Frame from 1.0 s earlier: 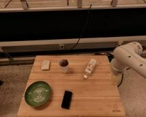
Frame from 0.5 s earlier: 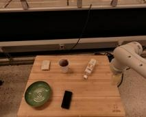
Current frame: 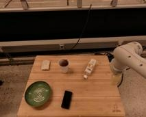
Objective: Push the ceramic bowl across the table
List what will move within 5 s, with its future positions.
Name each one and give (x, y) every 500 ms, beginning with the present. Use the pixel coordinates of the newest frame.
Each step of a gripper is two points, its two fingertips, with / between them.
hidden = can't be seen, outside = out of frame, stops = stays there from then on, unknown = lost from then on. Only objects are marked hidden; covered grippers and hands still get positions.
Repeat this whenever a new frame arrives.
robot's right gripper: (112, 85)/(108, 69) (112, 85)/(108, 69) (106, 85)/(101, 69) (98, 85)/(92, 69) (91, 85)/(85, 69) (84, 86)/(78, 71) (79, 86)/(72, 72) (72, 88)/(65, 74) (67, 89)/(59, 76) (64, 90)/(55, 77) (61, 90)/(54, 81)

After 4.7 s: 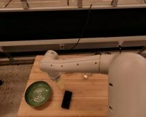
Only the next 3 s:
green ceramic bowl: (38, 94) (38, 94) (38, 94) (38, 94) (37, 95) (34, 95) (32, 95)
robot's right gripper: (62, 90)/(53, 79) (60, 90)/(54, 84) (60, 92)/(52, 83) (55, 90)/(52, 87) (51, 90)/(50, 89) (49, 92)/(48, 92) (47, 95)/(46, 94)

